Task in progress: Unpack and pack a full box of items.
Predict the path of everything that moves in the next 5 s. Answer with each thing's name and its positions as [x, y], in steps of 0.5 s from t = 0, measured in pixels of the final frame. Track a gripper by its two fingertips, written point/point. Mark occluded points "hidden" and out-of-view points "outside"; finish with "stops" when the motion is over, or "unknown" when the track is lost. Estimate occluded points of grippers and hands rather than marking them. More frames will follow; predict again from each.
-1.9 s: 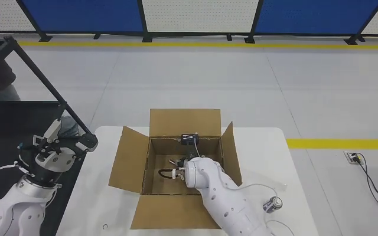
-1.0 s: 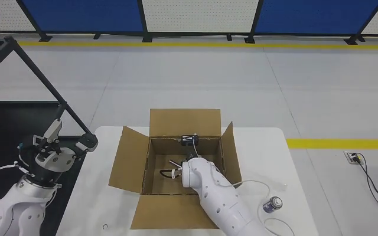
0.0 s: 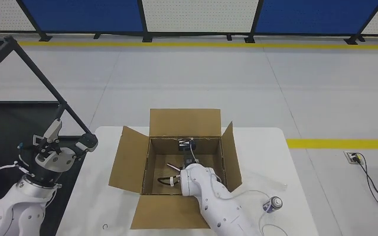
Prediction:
round metal hub: hidden hidden hidden hidden hidden [189, 165] [186, 165] [183, 165] [221, 189] [255, 210] [261, 217]
robot's right gripper: [185, 165]/[194, 164] [183, 168]/[205, 166] [188, 167]/[208, 165] [194, 166]/[204, 165] [187, 163]/[197, 161] [179, 168]/[190, 164] [180, 166]/[190, 162] [177, 170]/[188, 162] [226, 204]/[235, 193] [245, 215]/[253, 204] [252, 224]/[259, 212]

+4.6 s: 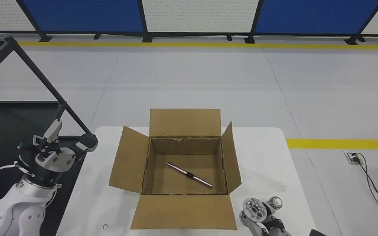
round metal hub: [255, 210] [262, 219] [270, 228] [267, 223] [266, 218] [265, 220] [263, 219] [261, 218] [259, 217] [256, 215] [255, 215]
robot's right gripper: [245, 215]/[253, 204] [262, 229]/[269, 218] [263, 234]/[269, 224] [255, 232]/[261, 222] [259, 221]/[266, 214] [259, 222]/[266, 215] [249, 221]/[257, 215] [258, 229]/[266, 221] [253, 227]/[262, 220] [250, 218]/[260, 213] [249, 216]/[259, 211]

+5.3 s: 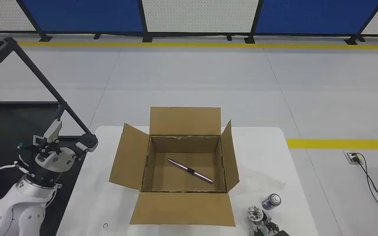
round metal hub: [255, 214] [255, 217] [253, 221] [251, 225] [252, 221] [253, 217] stops
robot's left gripper: [96, 137]/[56, 120] [96, 137]/[56, 120] [96, 137]/[56, 120] [96, 137]/[56, 120] [96, 137]/[56, 120] [96, 137]/[56, 120] [96, 137]/[56, 120] [98, 138]/[61, 121] [94, 146]/[59, 129] [92, 147]/[55, 130] [95, 150]/[62, 132]
robot's right gripper: [247, 218]/[260, 210] [247, 220]/[262, 211] [246, 235]/[277, 216] [246, 234]/[277, 215] [248, 229]/[281, 213] [254, 229]/[288, 215] outside/[303, 225] outside/[300, 221] [220, 210]/[261, 173] [208, 198]/[247, 161] [183, 184]/[217, 146]

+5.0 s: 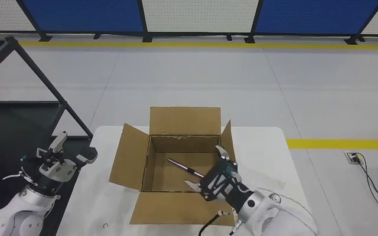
metal rod with black band: [191, 171] [191, 171] [191, 171] [191, 171] [191, 171] [191, 172] [191, 172] [190, 169] [186, 164] [182, 159] [184, 157]
robot's left gripper: [95, 150]/[62, 132] [87, 155]/[50, 138] [86, 156]/[49, 140] [92, 156]/[56, 140] stops
robot's right gripper: [183, 184]/[217, 146] [160, 157]/[188, 131] [164, 163]/[190, 139] [175, 175]/[199, 154] [180, 179]/[197, 161] [185, 177]/[194, 167] [187, 177]/[194, 170] [188, 169]/[189, 168] [181, 163]/[182, 163] [182, 164]/[182, 163] [185, 159]/[186, 159]

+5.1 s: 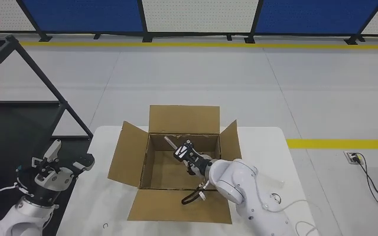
metal rod with black band: [185, 157] [184, 154] [190, 153] [209, 159] [245, 161] [282, 179] [309, 206] [302, 204] [297, 197] [296, 198] [294, 200]
robot's right gripper: [185, 159]/[186, 159] [180, 154]/[180, 153] [187, 155]/[188, 154] [200, 161]/[201, 161] [216, 160]/[217, 159] [287, 185]/[287, 185] [308, 206]/[309, 206] [301, 207]/[301, 207] [295, 197]/[296, 197] [296, 200]/[297, 200] [293, 201]/[294, 201]

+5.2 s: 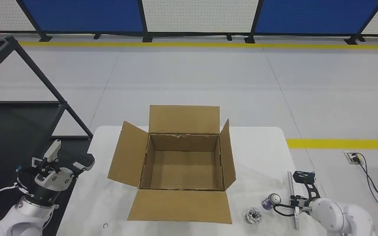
robot's left gripper: [92, 157]/[56, 141] [92, 157]/[56, 141] [92, 157]/[56, 141] [92, 157]/[56, 141] [92, 157]/[56, 141] [92, 157]/[56, 141] [92, 157]/[56, 141] [92, 157]/[56, 141] [78, 159]/[30, 148] [72, 166]/[21, 158] [72, 166]/[21, 158]
robot's right gripper: [293, 201]/[293, 201] [286, 201]/[297, 203] [285, 199]/[306, 202] [287, 190]/[327, 195] [283, 187]/[321, 187] [283, 187]/[321, 187] [283, 187]/[321, 187] [283, 187]/[321, 187] [273, 184]/[307, 173] [278, 193]/[313, 173] [280, 186]/[316, 178]

